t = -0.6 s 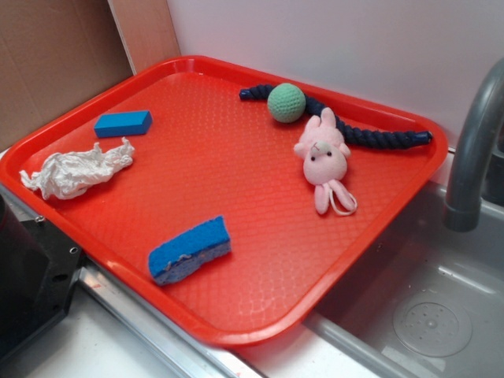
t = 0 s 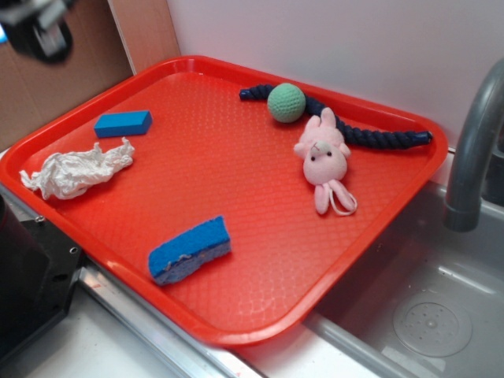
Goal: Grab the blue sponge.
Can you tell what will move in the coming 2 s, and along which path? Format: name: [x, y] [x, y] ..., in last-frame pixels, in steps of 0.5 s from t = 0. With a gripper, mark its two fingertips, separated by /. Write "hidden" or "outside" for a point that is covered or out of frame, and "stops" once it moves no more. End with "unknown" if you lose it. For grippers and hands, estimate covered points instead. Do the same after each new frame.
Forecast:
blue sponge: [190, 250] [190, 250] [190, 250] [172, 220] [130, 127]
robot's right gripper: [6, 27]/[46, 42] [87, 155]/[127, 181] [164, 219]/[204, 257] [184, 264]/[212, 297] [121, 144]/[146, 163]

